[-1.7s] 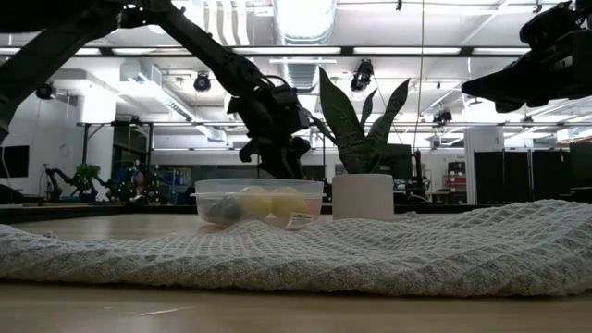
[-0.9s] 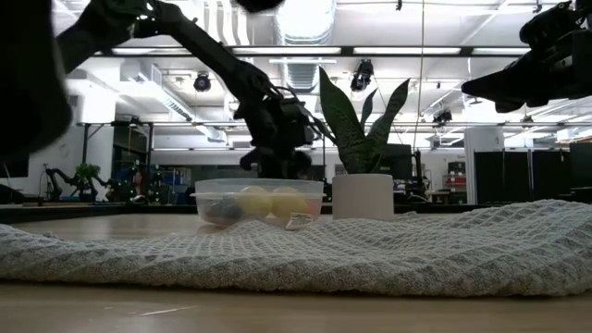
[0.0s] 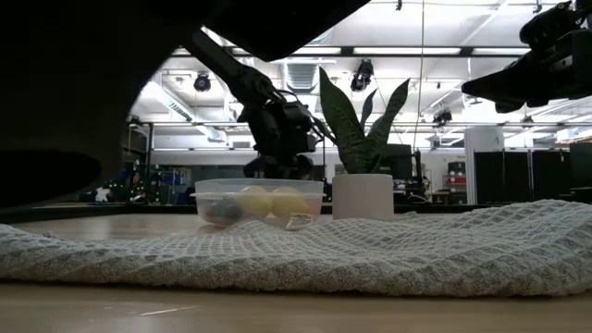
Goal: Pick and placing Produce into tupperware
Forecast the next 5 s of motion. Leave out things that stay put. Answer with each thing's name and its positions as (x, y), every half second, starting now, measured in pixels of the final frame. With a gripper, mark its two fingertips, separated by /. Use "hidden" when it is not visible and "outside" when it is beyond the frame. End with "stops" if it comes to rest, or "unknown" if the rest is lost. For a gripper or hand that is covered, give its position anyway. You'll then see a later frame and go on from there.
red strawberry: hidden hidden hidden hidden (272, 174) (266, 117) (267, 114) (265, 134) (262, 166) hidden hidden
robot's left gripper: (295, 199)/(289, 201) (294, 199)/(293, 200) (291, 201)/(291, 201) (287, 192)/(287, 192) (279, 162)/(279, 162) (273, 101)/(273, 101) (272, 86)/(272, 86) (269, 123)/(269, 123) (271, 151)/(271, 151) (271, 148)/(271, 148) (279, 107)/(275, 105)

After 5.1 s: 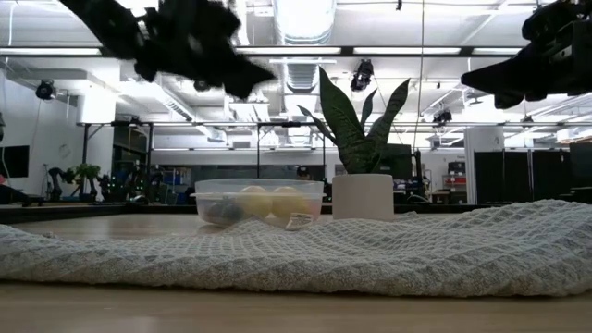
robot's left gripper: (275, 79)/(271, 76) outside (145, 5)/(145, 5) (133, 40)/(133, 40) (138, 63)/(138, 63) (145, 87)/(145, 87) stops
robot's right gripper: (460, 82)/(460, 82) (470, 38)/(470, 38) (469, 38)/(469, 38) (469, 41)/(469, 41) (467, 45)/(467, 45) (467, 48)/(467, 48) (459, 71)/(459, 71) (466, 82)/(466, 82) (466, 87)/(466, 87) (464, 99)/(464, 99) (465, 102)/(465, 102)

